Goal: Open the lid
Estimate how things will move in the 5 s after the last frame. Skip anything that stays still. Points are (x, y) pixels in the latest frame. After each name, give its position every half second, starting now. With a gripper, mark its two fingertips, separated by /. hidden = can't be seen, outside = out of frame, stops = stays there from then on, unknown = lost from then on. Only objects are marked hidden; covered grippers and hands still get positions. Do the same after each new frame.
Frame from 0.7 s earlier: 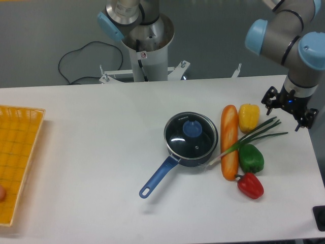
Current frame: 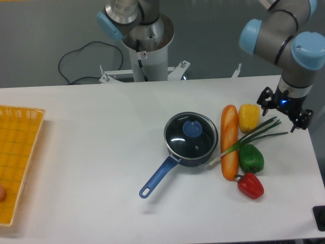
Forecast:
gripper: (292, 129)/(266, 114) (286, 127)/(259, 112) (276, 123)/(250, 109) (262, 115)/(235, 102) (241, 126)/(215, 112) (226, 125)/(201, 112) (210, 131)/(185, 118) (205, 132)/(182, 119) stops

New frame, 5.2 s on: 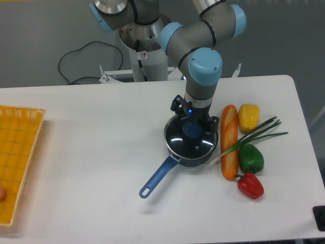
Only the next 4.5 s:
glass pot lid with blue knob: (191, 135) (191, 135) (191, 135) (191, 135) (191, 135) (191, 135) (191, 135) (192, 136) (195, 136) (199, 136)
gripper: (204, 133)/(181, 120) (204, 133)/(181, 120) (204, 135)/(181, 121) (204, 136)/(182, 122) (203, 135)/(182, 123) (203, 136)/(184, 124) (201, 135)/(185, 125) (201, 135)/(187, 126) (203, 135)/(190, 127) (212, 134)/(198, 126)

